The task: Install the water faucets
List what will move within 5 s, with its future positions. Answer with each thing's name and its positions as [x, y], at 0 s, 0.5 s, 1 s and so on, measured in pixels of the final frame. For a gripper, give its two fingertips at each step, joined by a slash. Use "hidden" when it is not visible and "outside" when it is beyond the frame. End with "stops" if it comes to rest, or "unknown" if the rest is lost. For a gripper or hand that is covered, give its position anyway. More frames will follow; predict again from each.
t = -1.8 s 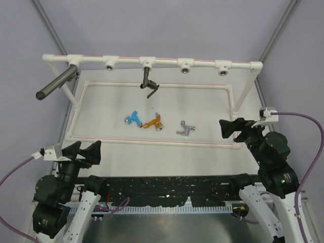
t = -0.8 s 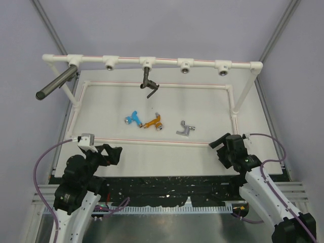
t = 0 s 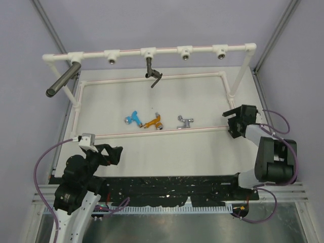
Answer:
orange faucet with chrome knob: [154, 121] [154, 121] [154, 120] [154, 120] [154, 120] [155, 120] [158, 118] [160, 119] [161, 122] [158, 117] [150, 116]
robot's left gripper: [105, 144]/[121, 146] [110, 143]/[126, 142] [113, 141]/[127, 133] [116, 146]/[129, 138] [114, 151]/[128, 143] [120, 140]/[134, 135] [135, 121]/[149, 133] [146, 113]/[154, 129] [154, 121]/[157, 131] [153, 122]/[155, 127] [146, 120]/[149, 123]
robot's right gripper: [224, 116]/[230, 130] [213, 106]/[225, 116] [177, 123]/[189, 122] [156, 129]/[165, 123] [155, 126]/[163, 122] [158, 124]/[163, 121] [159, 115]/[164, 112] [164, 125]/[169, 122] [165, 129]/[170, 126] [162, 128]/[173, 123] [168, 118]/[180, 105]

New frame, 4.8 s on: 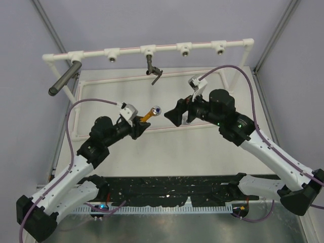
orange faucet with chrome knob: [150, 114] [151, 121] [152, 123] [155, 119] [160, 119] [166, 121] [167, 120] [166, 119] [181, 113] [189, 112] [194, 112]
robot's left gripper: [146, 119]/[150, 122] [150, 127]/[151, 131] [150, 131]/[150, 135] [154, 124]/[154, 128] [157, 126]/[157, 130] [164, 127]/[162, 131] [164, 126]/[163, 130] [161, 122]/[160, 130] [131, 121]/[145, 132] [127, 123]/[139, 134] [128, 129]/[137, 136]
robot's right gripper: [165, 114]/[178, 105] [168, 130]/[174, 109] [170, 129]/[174, 107] [167, 124]/[174, 106] [170, 134]/[173, 111] [165, 132]/[165, 114] [164, 129]/[164, 117] [164, 125]/[164, 119] [180, 116]/[183, 111] [192, 119]/[196, 115] [194, 118]/[198, 114]

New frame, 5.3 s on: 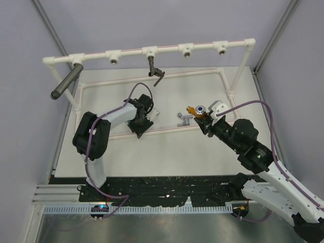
white pipe frame with dark faucets: [150, 91] [155, 99] [156, 101] stops
orange faucet with chrome knob: [197, 112] [210, 103] [215, 100] [215, 101] [211, 101] [208, 101] [213, 93] [221, 84] [239, 72] [238, 68] [237, 67]
robot's left gripper: [136, 133]/[140, 137] [157, 147]/[159, 148] [153, 131]/[164, 140] [133, 82]/[149, 99] [94, 73]/[113, 83] [72, 72]/[91, 75] [49, 76]/[68, 69] [53, 79]/[67, 71] [55, 81]/[67, 72] stops
robot's right gripper: [196, 117]/[200, 113] [209, 108]/[215, 105] [212, 105]/[218, 103] [214, 106]/[219, 103] [209, 107]/[214, 104] [205, 107]/[210, 104] [214, 98]/[220, 95] [219, 89]/[225, 87] [236, 76]/[241, 74] [235, 70]/[241, 67] [240, 70]/[244, 66]

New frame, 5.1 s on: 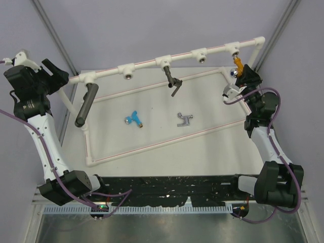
orange faucet with chrome knob: [237, 67] [237, 64] [237, 62] [235, 61] [236, 59] [237, 57] [238, 56] [238, 55] [238, 55] stops
robot's right gripper: [241, 68]/[245, 65] [242, 64]/[245, 61] [242, 63]/[244, 59] [240, 62]/[242, 58] [238, 61]/[242, 57] [236, 61]/[241, 57] [234, 61]/[239, 59] [234, 61]/[240, 59] [240, 59]/[244, 55] [244, 56]/[245, 52] [238, 57]/[239, 53]

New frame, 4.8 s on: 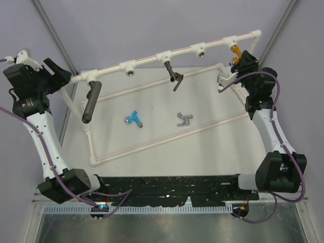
orange faucet with chrome knob: [237, 56] [234, 57] [232, 60] [220, 62] [199, 79] [181, 99] [177, 103] [174, 106] stops
robot's left gripper: [58, 80]/[71, 72] [58, 80]/[71, 72] [57, 79]/[74, 70] [75, 53]/[98, 60] [134, 84]/[144, 108] [159, 98]/[161, 118] [164, 101]/[164, 115] [165, 108]/[166, 112] stops
robot's right gripper: [242, 56]/[243, 52] [237, 58]/[238, 53] [238, 61]/[241, 57] [225, 60]/[231, 55] [191, 82]/[194, 76] [174, 109]/[175, 102] [170, 113]/[171, 106] [169, 112]/[170, 105] [169, 113]/[170, 104] [167, 113]/[168, 104] [166, 112]/[167, 105]

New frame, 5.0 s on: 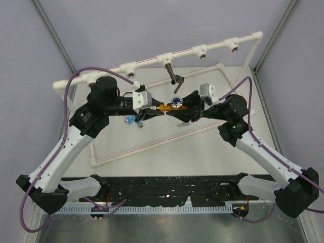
white pipe frame with dark faucets: [158, 99] [158, 99] [158, 99] [158, 99] [158, 99] [158, 99] [159, 100] [176, 99] [176, 99] [169, 99] [164, 99]
orange faucet with chrome knob: [174, 105] [174, 99] [204, 78] [211, 70] [218, 62] [220, 62] [218, 63] [241, 57] [251, 58] [250, 61] [249, 63]
robot's left gripper: [165, 107]/[165, 112] [140, 79]/[153, 99] [67, 72]/[93, 72] [44, 94]/[68, 85] [46, 124]/[67, 114] [55, 114]/[73, 105] [66, 97]/[70, 96] [82, 95]/[87, 94] [82, 94]/[87, 93] [71, 93]/[76, 92] [68, 93]/[74, 91]
robot's right gripper: [166, 112]/[167, 105] [170, 103]/[172, 97] [199, 80]/[204, 75] [213, 66]/[218, 62] [216, 63]/[222, 59] [218, 64]/[224, 59] [216, 65]/[222, 60] [240, 57]/[246, 53] [252, 59]/[258, 55] [248, 62]/[253, 58] [252, 62]/[254, 58]

